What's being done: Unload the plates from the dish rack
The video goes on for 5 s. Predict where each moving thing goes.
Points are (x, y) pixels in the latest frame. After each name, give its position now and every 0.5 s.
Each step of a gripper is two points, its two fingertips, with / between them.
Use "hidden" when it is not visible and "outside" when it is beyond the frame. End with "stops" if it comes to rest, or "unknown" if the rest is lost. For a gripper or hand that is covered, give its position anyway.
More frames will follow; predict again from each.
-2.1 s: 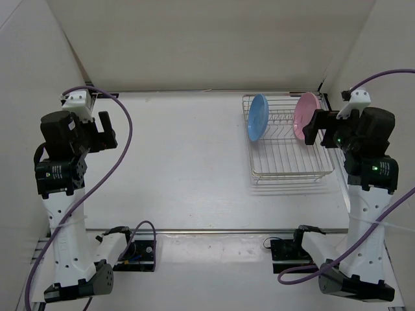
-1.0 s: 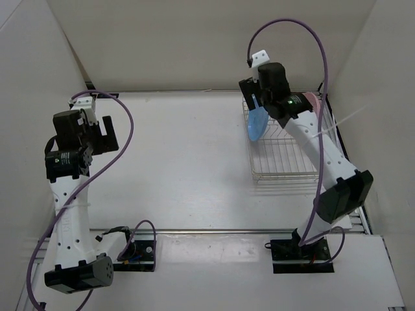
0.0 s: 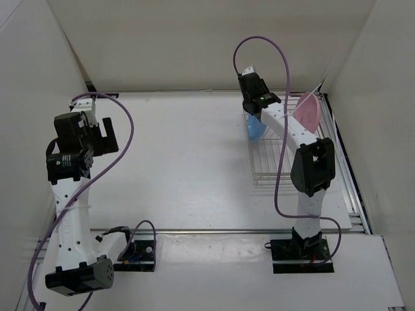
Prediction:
blue plate: (258, 117) (258, 117) (258, 117) (262, 106) (271, 89) (251, 107) (237, 135) (236, 137) (210, 137) (180, 143) (163, 149)
robot's left gripper: (88, 144)/(114, 140) (88, 145)/(114, 141) (89, 145)/(114, 142) (89, 145)/(115, 142) (92, 144)/(117, 141) (153, 114)/(171, 118) (208, 132)/(219, 140) (212, 130)/(213, 131) (205, 135)/(205, 135) (148, 145)/(148, 145) (145, 154)/(145, 154)
robot's right gripper: (265, 104)/(272, 100) (269, 103)/(269, 102) (270, 101)/(270, 101) (273, 89)/(273, 89) (287, 74)/(287, 74) (265, 104)/(265, 104) (252, 116)/(252, 116) (255, 115)/(255, 115) (249, 120)/(262, 112) (261, 114)/(280, 106) (269, 111)/(289, 102)

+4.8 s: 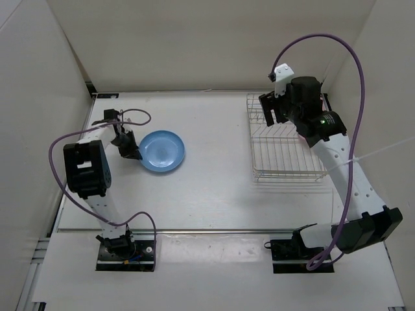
blue plate: (161, 152) (165, 143) stops
pink plate: (311, 115) (311, 115) (311, 115) (311, 115) (311, 115) (311, 115) (311, 115) (312, 114) (317, 102) (292, 97) (255, 130)
robot's left gripper: (142, 158)/(142, 158) (146, 151)/(147, 150) (130, 137)/(145, 130) (96, 142)/(119, 140) (92, 148)/(116, 145) (94, 148)/(117, 145) (98, 149)/(120, 146) (99, 149)/(120, 146) (101, 150)/(123, 147) (110, 140)/(130, 138) (187, 125)/(202, 137)
robot's right gripper: (265, 112)/(285, 103) (275, 109)/(298, 101) (290, 107)/(314, 98) (309, 103)/(326, 94) (313, 105)/(327, 97) (318, 107)/(325, 103) (321, 106)/(324, 105) (324, 104)/(324, 104) (331, 93)/(331, 93) (330, 77)/(330, 77) (271, 119)/(271, 119)

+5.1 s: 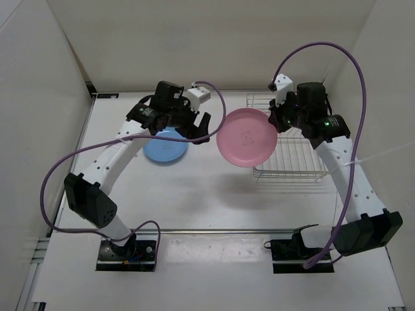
pink plate: (247, 137) (244, 137) (235, 138) (186, 131) (156, 127) (161, 132) (163, 134) (164, 137) (165, 139) stops
robot's left gripper: (194, 127)/(209, 139) (215, 123)/(225, 131) (219, 123)/(219, 123) (143, 119)/(143, 119) (139, 139)/(139, 139) (142, 139)/(142, 139) (146, 142)/(146, 142) (144, 140)/(145, 140) (144, 143)/(149, 140) (138, 146)/(153, 140) (97, 138)/(117, 133)
robot's right gripper: (269, 119)/(269, 119) (266, 119)/(266, 119) (264, 122)/(269, 118) (274, 117)/(295, 108) (278, 117)/(299, 108) (278, 117)/(299, 108) (278, 118)/(299, 109) (278, 118)/(299, 109) (278, 119)/(299, 110) (277, 121)/(300, 111) (313, 126)/(340, 126)

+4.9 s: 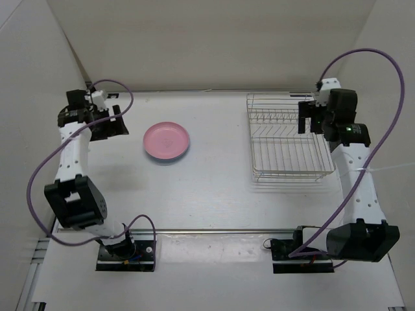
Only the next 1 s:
robot's left gripper: (108, 137)/(127, 133) (74, 159)/(96, 151) (72, 162)/(95, 153)
robot's right gripper: (302, 124)/(328, 121) (342, 139)/(369, 147) (337, 138)/(363, 147)

